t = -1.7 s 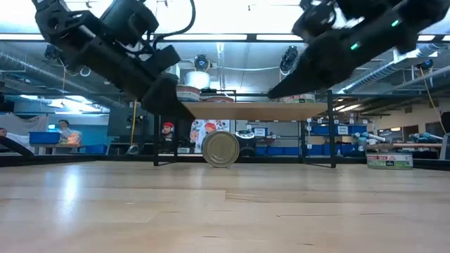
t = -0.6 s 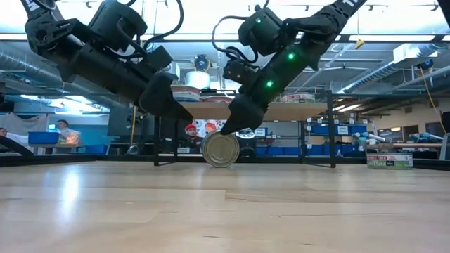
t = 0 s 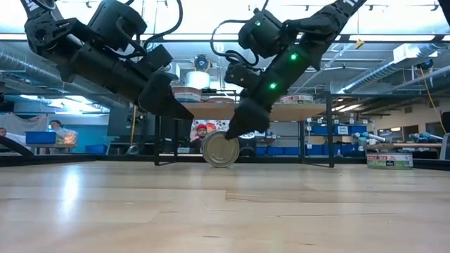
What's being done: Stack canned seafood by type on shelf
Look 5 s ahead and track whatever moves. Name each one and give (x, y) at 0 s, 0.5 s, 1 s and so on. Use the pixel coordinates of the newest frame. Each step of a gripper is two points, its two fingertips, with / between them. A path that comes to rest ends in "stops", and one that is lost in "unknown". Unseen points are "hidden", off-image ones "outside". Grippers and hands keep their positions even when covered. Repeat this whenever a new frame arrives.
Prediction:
blue-labelled seafood can: (221, 149) (221, 149) (221, 149) (224, 149) (223, 149) (223, 149) (223, 149) (223, 149) (225, 145) (232, 119) (236, 75)
wooden shelf with black frame: (243, 119) (245, 120) (248, 120) (254, 120) stops
robot's left gripper: (193, 118)/(193, 118) (196, 130)/(196, 130) (203, 143)/(204, 143) (217, 139)/(217, 139) (220, 125)/(225, 126) (212, 115)/(232, 123) (203, 130)/(225, 136) (210, 137)/(231, 140) (215, 154)/(229, 156) (225, 124)/(237, 130) (224, 79)/(231, 90)
robot's right gripper: (226, 137)/(230, 126) (260, 126)/(260, 124) (267, 138)/(267, 137) (264, 136)/(264, 135) (259, 136)/(259, 134) (259, 140)/(259, 138) (261, 141)/(261, 139) (261, 141)/(261, 139) (262, 141)/(262, 140) (271, 140)/(270, 139) (278, 72)/(279, 72)

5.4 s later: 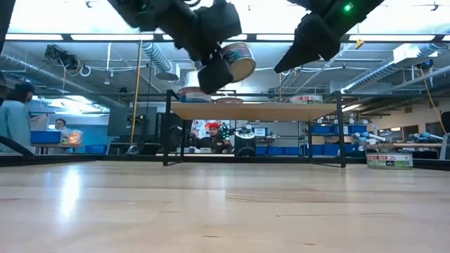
blue-labelled seafood can: (236, 63) (237, 67) (237, 86) (236, 87) (235, 89) (234, 90) (235, 90) (236, 93) (236, 96) stops
robot's left gripper: (226, 61)/(231, 75) (230, 63)/(231, 75) (233, 79)/(231, 92) (228, 84)/(226, 97) (227, 86)/(225, 100) (227, 85)/(226, 100) (229, 84)/(228, 99) (231, 85)/(231, 99) (231, 83)/(229, 97) (224, 76)/(227, 81) (222, 67)/(223, 68)
robot's right gripper: (276, 71)/(277, 70) (277, 73)/(278, 71) (279, 74)/(279, 73) (279, 74)/(279, 73) (279, 75)/(280, 73) (263, 77)/(263, 77) (259, 79)/(259, 79) (240, 90)/(240, 90) (243, 97)/(243, 97) (255, 92)/(255, 92) (255, 100)/(255, 100)

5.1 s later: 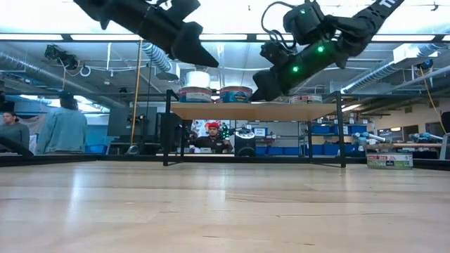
robot's left gripper: (218, 66)/(219, 66) (219, 57)/(219, 57) (226, 39)/(227, 39) (222, 40)/(223, 40) (224, 42)/(225, 41) (225, 42)/(226, 42) (223, 57)/(223, 57) stops
robot's right gripper: (252, 99)/(252, 99) (246, 95)/(246, 95) (247, 84)/(247, 84) (309, 72)/(309, 72) (366, 112)/(367, 112) (376, 137)/(378, 133) (377, 150)/(379, 146) (382, 158)/(383, 155) (394, 146)/(396, 142) (412, 148)/(414, 146) (418, 148)/(419, 147)

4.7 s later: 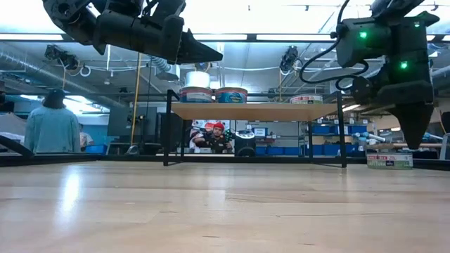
robot's left gripper: (223, 58)/(223, 57) (223, 58)/(223, 57) (223, 57)/(223, 56) (223, 58)/(223, 57) (224, 49)/(225, 48) (225, 45)/(225, 44) (225, 45)/(225, 45) (224, 49)/(224, 48) stops
robot's right gripper: (416, 148)/(418, 147) (415, 149)/(416, 147) (416, 149)/(417, 148) (412, 148)/(414, 148) (403, 146)/(404, 146) (383, 142)/(386, 143) (382, 142)/(383, 143) (381, 143)/(382, 143) (380, 143)/(381, 143) (384, 141)/(384, 142) (406, 128)/(406, 127)

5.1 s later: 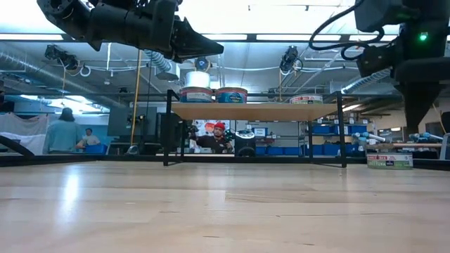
robot's right gripper: (414, 127)/(414, 126) (397, 128)/(397, 128) (393, 133)/(393, 131) (393, 133)/(392, 131) (395, 133)/(394, 131) (425, 146)/(423, 144) (422, 145)/(422, 144) (422, 145)/(422, 144) (426, 143)/(426, 142) (425, 140)/(425, 139) (418, 141)/(418, 140)

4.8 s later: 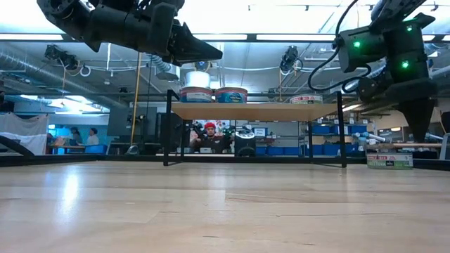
robot's right gripper: (424, 140)/(424, 139) (417, 141)/(418, 140) (411, 141)/(412, 140) (404, 141)/(405, 139) (394, 142)/(395, 139) (401, 153)/(403, 149) (405, 156)/(407, 152) (394, 158)/(396, 154) (390, 159)/(392, 156) (391, 148)/(392, 148) (386, 130)/(384, 129)

